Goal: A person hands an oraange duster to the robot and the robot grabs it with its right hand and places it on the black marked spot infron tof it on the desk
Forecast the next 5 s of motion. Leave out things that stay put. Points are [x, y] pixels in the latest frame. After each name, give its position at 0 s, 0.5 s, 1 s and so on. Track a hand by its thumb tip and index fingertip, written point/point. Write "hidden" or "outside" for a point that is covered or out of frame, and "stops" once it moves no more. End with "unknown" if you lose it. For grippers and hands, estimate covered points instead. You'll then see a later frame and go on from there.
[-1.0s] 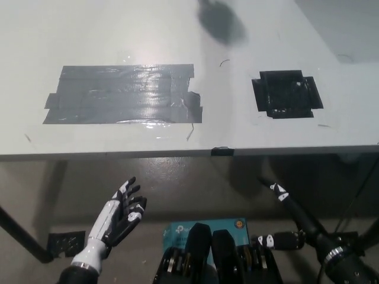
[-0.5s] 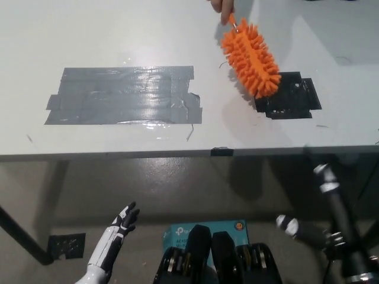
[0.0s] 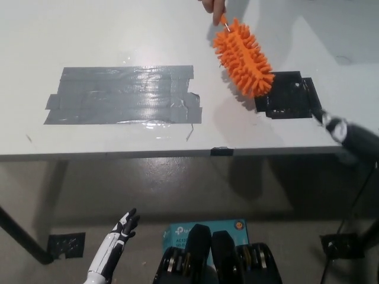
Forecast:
orange duster: [239, 49] [235, 50] [238, 46] [244, 46] [248, 56] [249, 43] [248, 25] [280, 10] [303, 47] [294, 86] [291, 96]
left robot hand: [139, 217]/[135, 209] [139, 215]/[136, 208] [140, 215]/[138, 200] [141, 209]/[140, 195] [141, 207]/[140, 194] [141, 206]/[140, 192] [141, 205]/[140, 191] [140, 203]/[139, 189] [140, 202]/[139, 188] stops
right robot hand: [313, 111]/[370, 47] [270, 40]/[320, 0] [238, 42]/[265, 8] [228, 81]/[247, 45] [239, 88]/[253, 60] [241, 71]/[257, 48] [237, 51]/[254, 28] [266, 29]/[285, 8] [294, 73]/[309, 51] [284, 107]/[296, 76] [275, 97]/[295, 50]
human hand: [224, 9]/[216, 24] [221, 10]/[212, 25] [224, 5]/[215, 21] [229, 5]/[221, 21] [234, 14]/[225, 29] outside outside outside outside outside outside

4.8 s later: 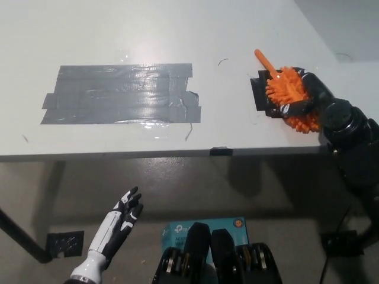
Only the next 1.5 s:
left robot hand: [142, 205]/[137, 187] [142, 204]/[136, 186] [141, 198]/[137, 181] [139, 189]/[137, 174]
right robot hand: [274, 112]/[290, 70] [277, 75]/[303, 20] [302, 44]/[349, 0] [322, 121]/[361, 60]

